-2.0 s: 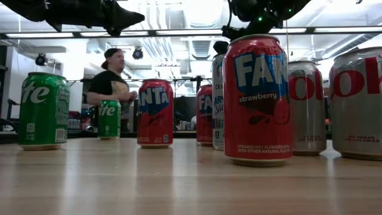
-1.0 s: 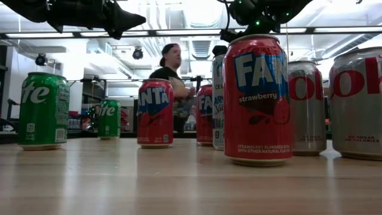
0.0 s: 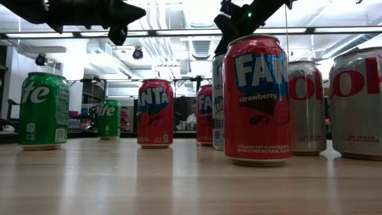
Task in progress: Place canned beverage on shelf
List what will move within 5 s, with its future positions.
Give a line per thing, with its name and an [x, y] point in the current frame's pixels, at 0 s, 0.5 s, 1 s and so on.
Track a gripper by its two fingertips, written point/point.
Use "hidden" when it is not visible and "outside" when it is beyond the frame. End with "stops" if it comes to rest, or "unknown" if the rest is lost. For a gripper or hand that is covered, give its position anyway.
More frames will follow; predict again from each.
robot's left gripper: [145, 13]/[145, 13] outside outside outside [158, 1]/[158, 1] [157, 1]/[157, 1] [158, 2]/[158, 2] outside outside [140, 4]/[140, 4] outside
robot's right gripper: [216, 53]/[216, 53] [213, 50]/[213, 50] [220, 68]/[220, 68] [226, 73]/[226, 73] [223, 75]/[223, 75] [225, 71]/[225, 71] [219, 62]/[220, 62] [214, 22]/[214, 22] [258, 37]/[258, 37] [295, 43]/[295, 43] [255, 38]/[255, 38]

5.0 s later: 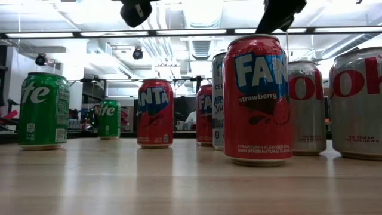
slim white Celsius can: [229, 102] [229, 102] [229, 102] [229, 102] [230, 101] [237, 101] [238, 101] [241, 101] [243, 101] [244, 100] [246, 95]
robot's left gripper: outside [164, 3]/[164, 3] [166, 1]/[166, 1] [167, 1]/[167, 1] stops
robot's right gripper: [255, 38]/[255, 38] [239, 44]/[239, 45] [237, 39]/[238, 47] [237, 40]/[237, 49] [229, 53]/[228, 61] [219, 36]/[221, 47] [233, 52]/[236, 61] [233, 51]/[235, 59] [234, 43]/[231, 54] [241, 63]/[239, 72] [235, 91]/[233, 91]

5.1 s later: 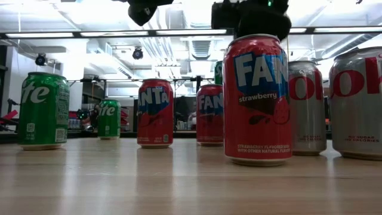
slim white Celsius can: [246, 93] [221, 44] [215, 36] [210, 30] [205, 18] [192, 1] [185, 0] [185, 0] [198, 0] [225, 16] [247, 41]
robot's left gripper: [170, 2]/[169, 0] [184, 17]/[178, 1] [203, 51]/[205, 38] [206, 55]/[211, 45] [202, 44]/[210, 37] [190, 8]/outside [184, 9]/[195, 1] [184, 8]/[195, 0] [179, 12]/outside [181, 8]/outside outside
robot's right gripper: [234, 83]/[232, 84] [218, 24]/[214, 29] [215, 24]/[210, 28] [208, 16]/[203, 21] outside outside outside outside outside [215, 2]/[220, 9] [237, 33]/[239, 39]

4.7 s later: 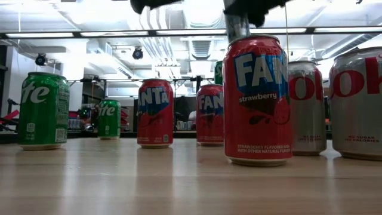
slim white Celsius can: [238, 25] [254, 52] [262, 64] [264, 66] [266, 68] [266, 68] [267, 68] [270, 68] [272, 68] [278, 68] [284, 68]
robot's left gripper: outside outside outside outside outside outside outside [158, 2]/outside stops
robot's right gripper: [225, 15]/[227, 22] [244, 42]/[247, 48] [256, 51]/[261, 55] [259, 57]/[265, 61] [258, 56]/[266, 61] [257, 37]/[266, 43] [249, 14]/[255, 23] [243, 27]/[248, 31] [257, 39]/[257, 39] [267, 44]/[267, 44] [280, 44]/[281, 44]

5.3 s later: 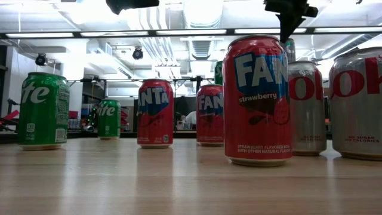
slim white Celsius can: [286, 68] [286, 68] [287, 68] [289, 68] [290, 68] [292, 68] [293, 67] stops
robot's right gripper: [282, 41]/[282, 41] [277, 35]/[277, 35] [280, 40]/[281, 40] [289, 41]/[289, 41] [292, 41]/[292, 41] [292, 39]/[292, 39] [291, 40]/[291, 40] [295, 39]/[295, 39] [297, 39]/[297, 39] [289, 39]/[290, 39] [287, 43]/[287, 43]

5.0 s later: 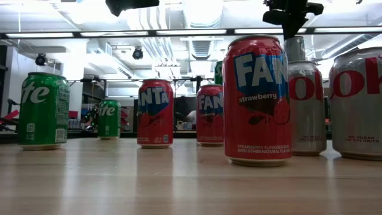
robot's left gripper: [158, 3]/outside [166, 7]/outside [181, 13]/outside [182, 11]/outside [182, 10]/outside [182, 10]/outside [182, 10]/outside [182, 10]/outside [182, 10]/outside [177, 8]/outside [175, 10]/outside
robot's right gripper: [287, 43]/[287, 43] [283, 37]/[283, 36] [280, 27]/[280, 27] [283, 31]/[284, 31] [287, 38]/[288, 38] [297, 39]/[297, 39] [297, 40]/[297, 40] [298, 41]/[298, 41] [297, 34]/[297, 34] [274, 13]/[274, 13] [270, 10]/[270, 10]

